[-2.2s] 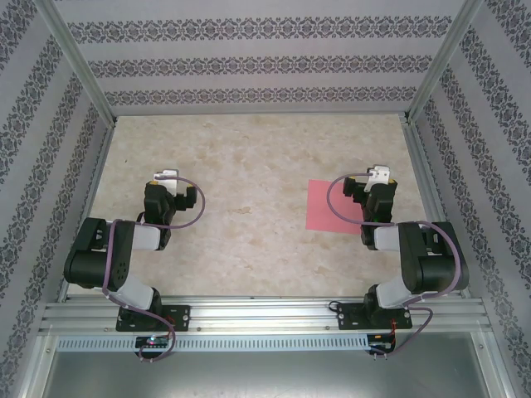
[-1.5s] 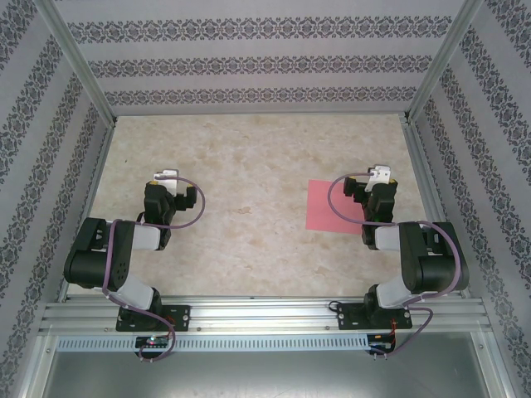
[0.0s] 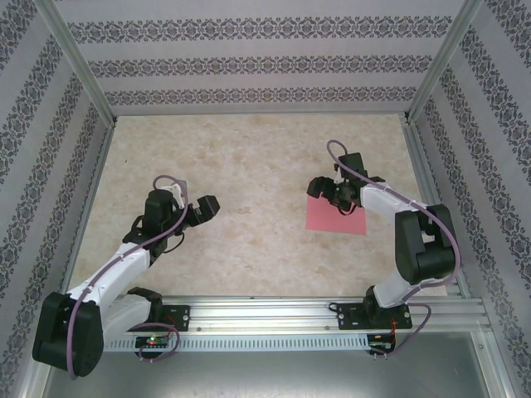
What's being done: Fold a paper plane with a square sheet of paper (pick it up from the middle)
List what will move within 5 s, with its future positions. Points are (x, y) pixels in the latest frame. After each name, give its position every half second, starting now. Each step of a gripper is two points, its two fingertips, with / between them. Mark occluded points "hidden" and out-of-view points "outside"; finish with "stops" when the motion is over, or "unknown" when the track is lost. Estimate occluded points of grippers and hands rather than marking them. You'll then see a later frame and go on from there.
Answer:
pink square paper sheet: (336, 206) (322, 211) (307, 216) (299, 219) (296, 219) (293, 218) (292, 218) (288, 219) (283, 220) stops
robot's left gripper: (197, 211)/(217, 202) (201, 213)/(221, 205) (209, 219)/(230, 213) (219, 228)/(241, 224) (224, 227)/(246, 224) (211, 214)/(235, 210) (204, 216)/(230, 212) (205, 215)/(231, 212) (205, 215)/(231, 212) (199, 215)/(226, 210) (197, 214)/(224, 209)
robot's right gripper: (311, 191)/(331, 201) (306, 200)/(325, 207) (273, 215)/(293, 220) (298, 201)/(319, 209) (299, 226)/(318, 233) (294, 213)/(317, 219) (282, 210)/(304, 213) (269, 219)/(288, 216) (266, 220)/(284, 214) (252, 200)/(270, 201) (244, 211)/(262, 210)

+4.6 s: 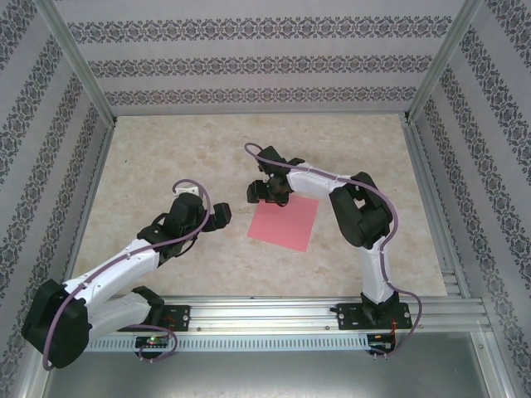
pink square paper sheet: (283, 220) (282, 222) (281, 223) (281, 223) (281, 223) (281, 223) (281, 223) (271, 215) (266, 213) (267, 217) (269, 218)
robot's left gripper: (198, 215)/(225, 209) (198, 214)/(225, 209) (205, 219)/(231, 214) (208, 219)/(234, 214) (208, 219)/(234, 214) (208, 219)/(234, 215) (208, 220)/(234, 215) (209, 219)/(235, 214) (211, 217)/(236, 212) (225, 220)/(246, 216) (230, 218)/(247, 213)
robot's right gripper: (252, 201)/(269, 202) (246, 210)/(265, 209) (267, 206)/(293, 206) (267, 219)/(295, 218) (268, 221)/(295, 220) (265, 223)/(292, 223) (265, 223)/(291, 223) (268, 215)/(280, 216) (256, 202)/(265, 206) (271, 213)/(283, 222) (274, 219)/(289, 224)

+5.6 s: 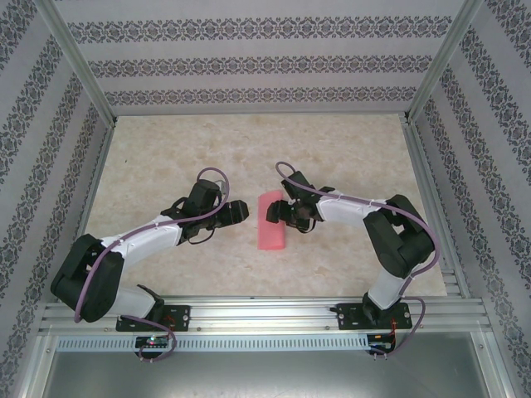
robot's left gripper: (228, 217)/(245, 211) (229, 217)/(245, 211) (232, 218)/(245, 214) (244, 215)/(252, 212) (257, 215)/(257, 215) (260, 217)/(260, 217) stops
robot's right gripper: (271, 219)/(289, 225) (269, 220)/(290, 225) (270, 220)/(290, 225) (271, 220)/(291, 225) (271, 220)/(291, 225) (271, 220)/(291, 225) (271, 220)/(291, 225) (283, 197)/(289, 200) (274, 216)/(275, 217) (279, 224)/(280, 225) (281, 225)/(283, 226)

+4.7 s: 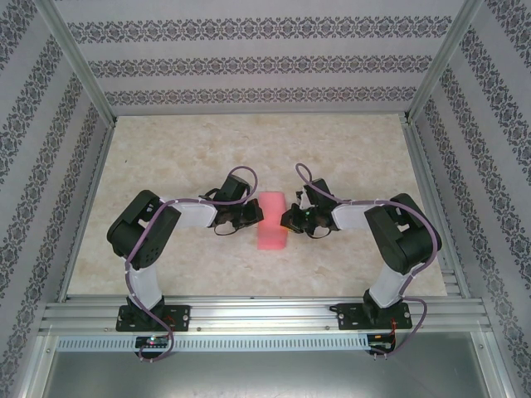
robot's right gripper: (280, 225)/(281, 226) (279, 221)/(281, 222) (281, 231)/(283, 232) (279, 239)/(281, 240) (280, 240)/(282, 241) (283, 245)/(284, 246) (283, 230)/(285, 231) (282, 219)/(284, 220) (281, 210)/(283, 211) (282, 212)/(284, 213) (281, 204)/(283, 206)

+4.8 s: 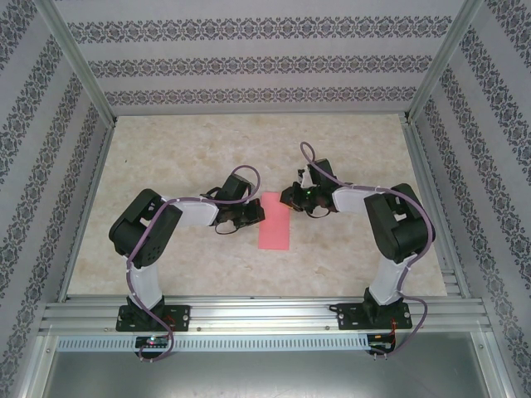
robot's right gripper: (279, 201)/(281, 202) (281, 202)/(284, 203) (284, 196)/(286, 197) (283, 188)/(285, 190) (283, 193)/(286, 195) (280, 194)/(283, 196) (284, 202)/(286, 204) (283, 222)/(286, 224) (280, 236)/(284, 238) (281, 243)/(285, 245) (286, 241)/(292, 243)

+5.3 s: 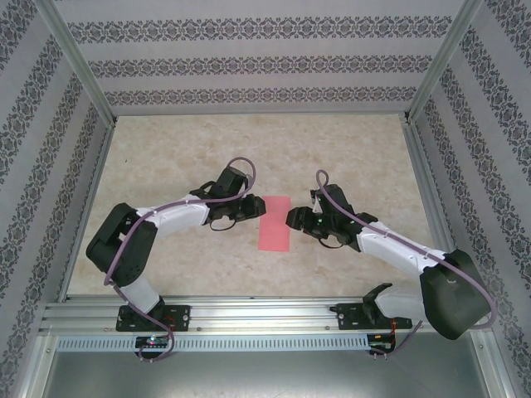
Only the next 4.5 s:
robot's left gripper: (257, 213)/(264, 211) (250, 223)/(260, 220) (252, 226)/(262, 221) (253, 226)/(264, 221) (254, 225)/(264, 220) (255, 225)/(263, 221) (256, 225)/(265, 220) (257, 225)/(266, 220) stops
robot's right gripper: (287, 221)/(299, 226) (289, 214)/(306, 220) (291, 216)/(307, 223) (287, 218)/(298, 224) (279, 217)/(288, 223) (279, 220)/(288, 225) (280, 221)/(289, 226) (282, 221)/(289, 226) (281, 215)/(288, 220) (281, 220)/(289, 225)

